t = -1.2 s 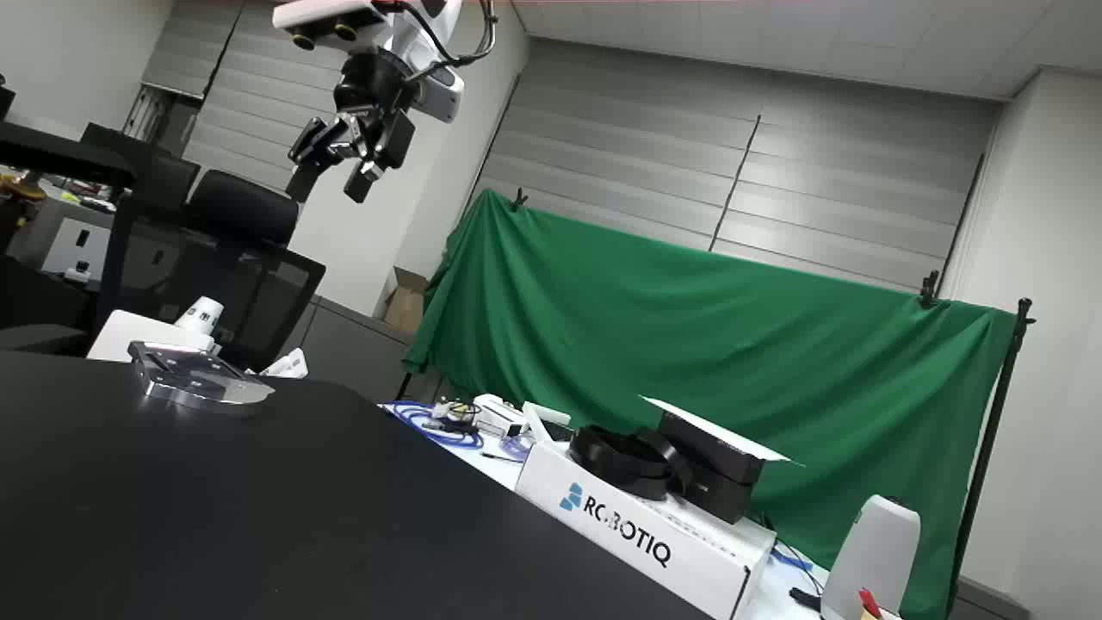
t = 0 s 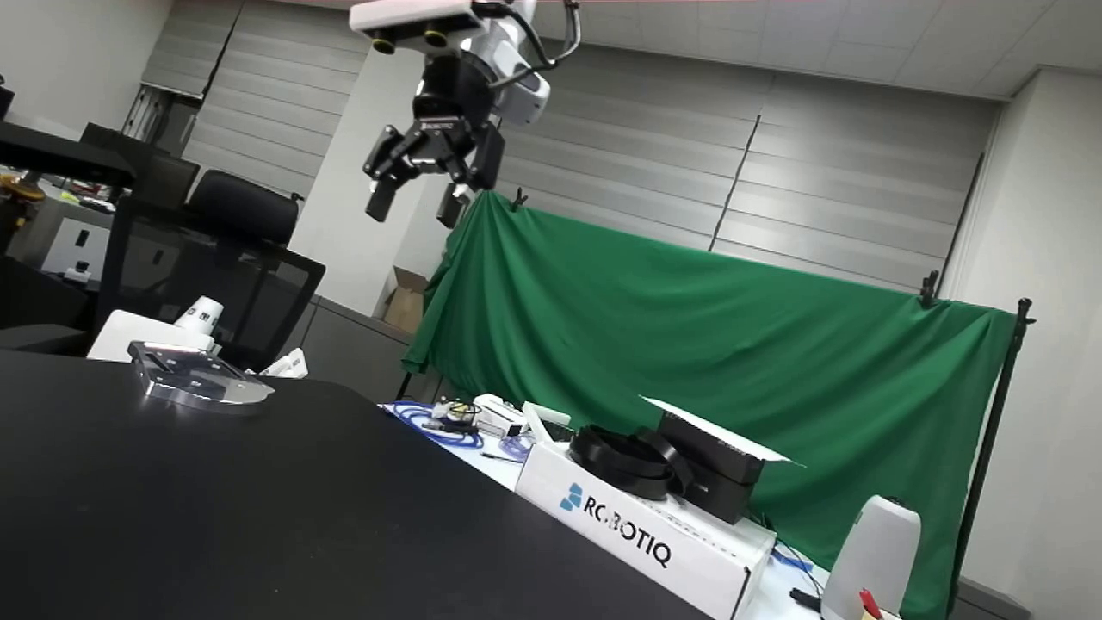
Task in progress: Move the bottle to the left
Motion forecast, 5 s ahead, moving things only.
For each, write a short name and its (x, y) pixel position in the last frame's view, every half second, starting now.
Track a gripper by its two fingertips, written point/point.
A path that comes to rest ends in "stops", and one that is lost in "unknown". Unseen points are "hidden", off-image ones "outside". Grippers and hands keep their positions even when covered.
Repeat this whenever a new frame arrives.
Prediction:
white pill bottle: hidden hidden hidden hidden hidden hidden hidden hidden hidden (572, 564) (499, 452)
gripper: (443, 224)/(379, 219) (597, 278)/(515, 262) (688, 320)/(595, 299) (683, 335)/(596, 310) (722, 505)/(622, 461) outside/(601, 578) outside/(579, 599) outside/(573, 600) outside outside/(592, 597) (549, 433)/(520, 420)

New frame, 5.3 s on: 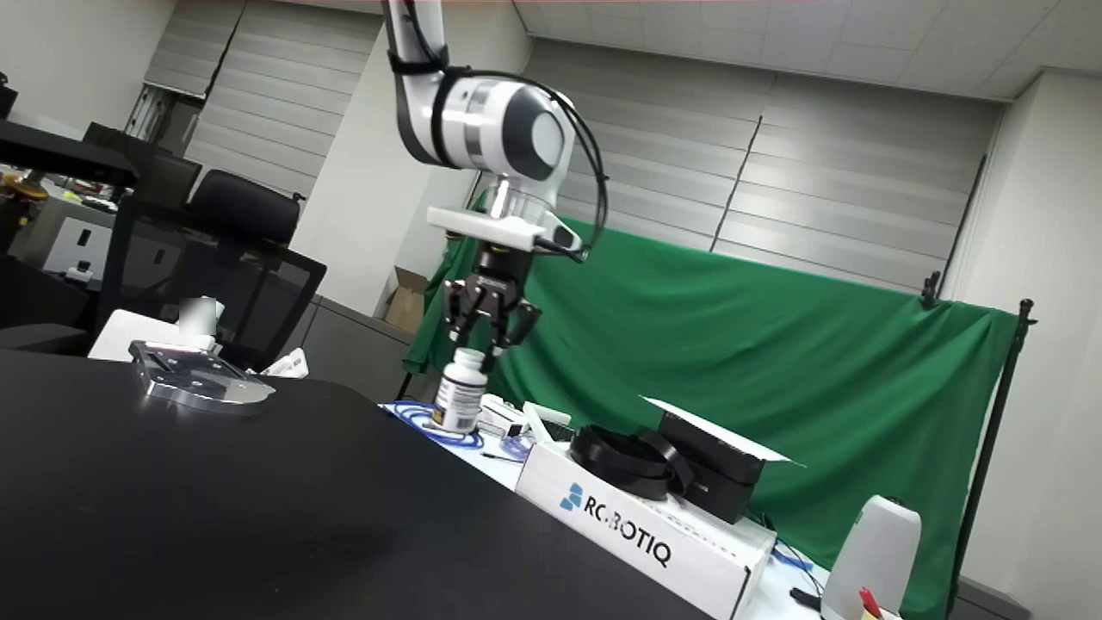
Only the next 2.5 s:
white pill bottle: (460, 393) (371, 357) (308, 369) (264, 404) (255, 432) (247, 439)
gripper: (485, 373)/(459, 363) (392, 331)/(366, 322) (334, 346)/(305, 335) (298, 382)/(268, 370) (292, 403)/(257, 390) (348, 355)/(287, 333)

